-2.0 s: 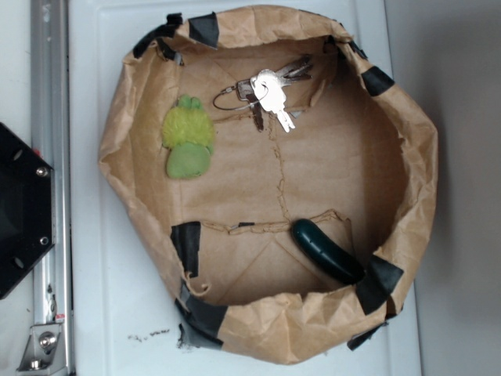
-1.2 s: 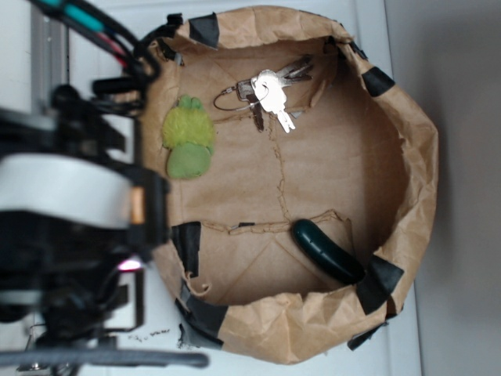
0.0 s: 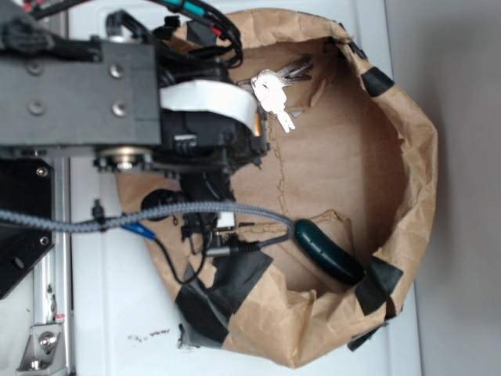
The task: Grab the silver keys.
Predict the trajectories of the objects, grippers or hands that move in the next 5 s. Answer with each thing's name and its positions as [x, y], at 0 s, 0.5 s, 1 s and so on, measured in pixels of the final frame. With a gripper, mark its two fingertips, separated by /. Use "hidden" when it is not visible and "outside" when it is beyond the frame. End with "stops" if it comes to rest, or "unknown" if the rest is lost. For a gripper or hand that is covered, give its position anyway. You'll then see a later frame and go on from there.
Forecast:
robot's right gripper: [216, 119]/[227, 199] [218, 129]/[239, 217] [254, 116]/[277, 192] [253, 115]/[272, 188] [239, 74]/[261, 146] [241, 70]/[260, 140] [245, 83]/[261, 149] [245, 88]/[261, 150] [249, 106]/[256, 132] [250, 111]/[255, 129] [248, 112]/[253, 129]

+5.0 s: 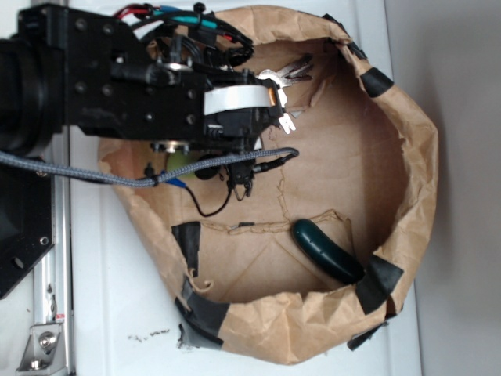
robot's right gripper: [248, 112]/[253, 129] [244, 157]/[248, 178] [255, 135]/[261, 163] [240, 95]/[256, 157] [222, 69]/[243, 139] [238, 82]/[258, 150] [249, 99]/[264, 153] [254, 115]/[260, 136] [253, 116]/[258, 133] [248, 150]/[252, 170] [243, 187]/[247, 213]

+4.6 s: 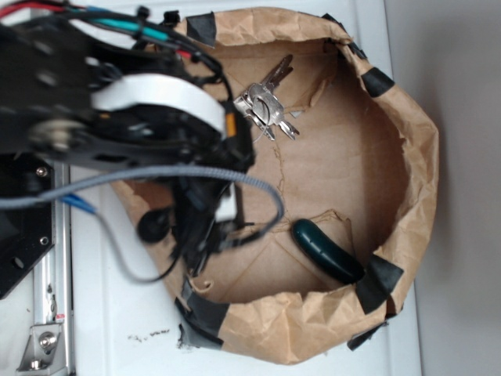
silver keys on a wire ring: [266, 100] [266, 100] [266, 100] [266, 100] [266, 100] [266, 100] [266, 100] [268, 99] [272, 97] [275, 95] [280, 94]
robot's right gripper: [241, 173]/[244, 195] [245, 185]/[250, 210] [255, 131]/[263, 179] [252, 76]/[263, 151] [246, 83]/[256, 152] [244, 116]/[253, 185] [244, 136]/[256, 203] [255, 139]/[266, 202] [255, 133]/[262, 197] [253, 126]/[257, 189] [255, 101]/[263, 163]

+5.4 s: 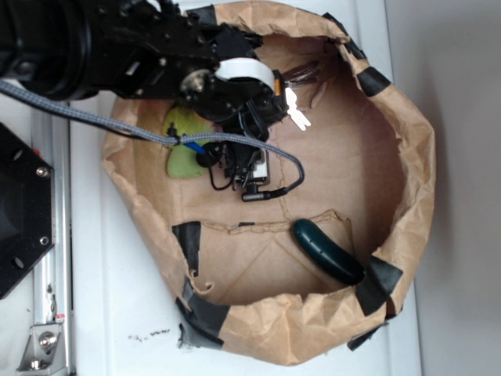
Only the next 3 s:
silver keys on a wire ring: [281, 94] [280, 94] [278, 92] [272, 94] [262, 96] hidden [247, 110]
robot's right gripper: [254, 103]/[262, 164] [251, 113]/[255, 150] [250, 121]/[252, 140] [248, 121]/[251, 138] [247, 127]/[251, 145] [262, 136]/[267, 158] [260, 133]/[265, 155]

